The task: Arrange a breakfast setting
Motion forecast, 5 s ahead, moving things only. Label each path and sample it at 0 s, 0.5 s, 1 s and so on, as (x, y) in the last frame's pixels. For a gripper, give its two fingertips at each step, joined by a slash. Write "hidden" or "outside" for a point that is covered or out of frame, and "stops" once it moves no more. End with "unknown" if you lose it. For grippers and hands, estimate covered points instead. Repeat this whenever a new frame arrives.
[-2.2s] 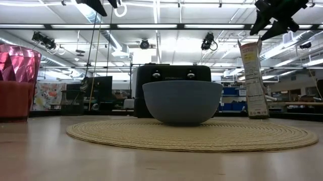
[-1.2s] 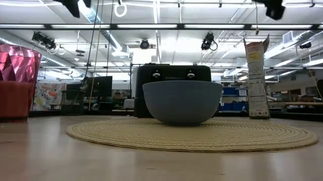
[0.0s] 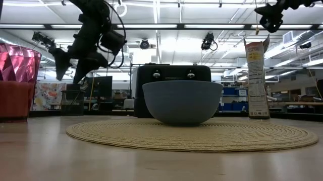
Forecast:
pink translucent cup: (12, 82) (12, 82) (12, 82) (15, 79) (20, 72) (24, 66) (57, 52) (107, 32) (158, 13) (171, 8) (177, 18)
robot's left gripper: (58, 80)/(74, 84) (78, 49)/(94, 47) (54, 35)/(69, 31) (22, 49)/(35, 46) (10, 60)/(15, 59) (13, 53)/(13, 53) (63, 11)/(63, 11) outside outside outside outside
robot's right gripper: outside/(254, 11) (250, 5)/(242, 23) (239, 11)/(235, 28) (229, 19)/(228, 36) (221, 15)/(220, 32) (214, 0)/(209, 16) outside/(195, 9) outside/(197, 6) (190, 0)/(182, 24) (172, 19)/(166, 40) (173, 17)/(166, 39)

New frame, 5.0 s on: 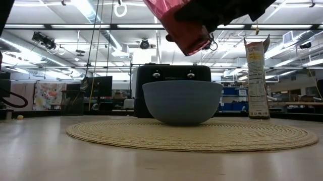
pink translucent cup: (177, 18) (179, 18) (192, 7) (202, 10) (209, 34) (215, 59) (214, 76) (210, 85) (214, 86) (219, 86) (219, 86)
robot's right gripper: (173, 17)/(166, 39) (173, 23)/(166, 39) (175, 8)/(168, 26) (210, 4)/(200, 23) (225, 55)/(217, 62) (213, 72)/(208, 77) (208, 98)/(200, 100) (203, 101)/(195, 103) (207, 104)/(198, 106) (223, 107)/(211, 110) (235, 100)/(222, 107)

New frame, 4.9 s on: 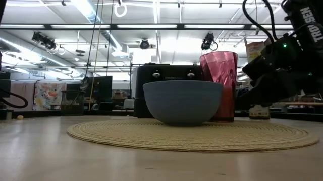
robot's left gripper: outside outside outside outside outside (65, 60)/(72, 57) (26, 102)/(30, 103) (12, 113)/(16, 115) (16, 117)/(20, 120) (18, 118)/(21, 120) (18, 118)/(21, 120)
robot's right gripper: (234, 102)/(221, 108) (239, 107)/(229, 114) (243, 100)/(235, 107) (251, 64)/(249, 70) (265, 36)/(260, 47) outside/(271, 19) outside/(252, 14) outside/(237, 16) outside/(234, 15) outside/(235, 14) outside/(236, 13)

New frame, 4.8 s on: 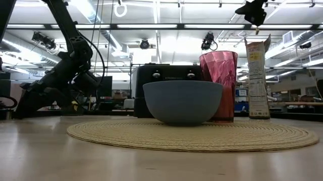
robot's left gripper: (18, 118)/(21, 120) (20, 119)/(24, 120) (17, 120)/(21, 120) (20, 118)/(23, 119) (50, 99)/(53, 98) (101, 60)/(104, 57) (184, 33)/(186, 28) (188, 40)/(192, 34) (192, 8)/outside outside outside
robot's right gripper: outside/(235, 13) outside/(235, 10) outside/(234, 9) outside/(234, 9) outside/(234, 8) outside/(233, 7) outside/(235, 4) outside/(235, 5) outside/(235, 4) outside/(222, 5) outside/(219, 0)

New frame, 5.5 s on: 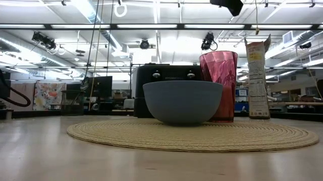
robot's right gripper: outside/(210, 3) outside stops

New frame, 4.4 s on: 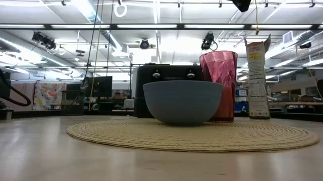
brown bread piece: hidden hidden hidden hidden (100, 0) (146, 0) hidden hidden hidden hidden hidden
robot's left gripper: outside outside outside outside (100, 7)/outside outside outside outside outside outside outside

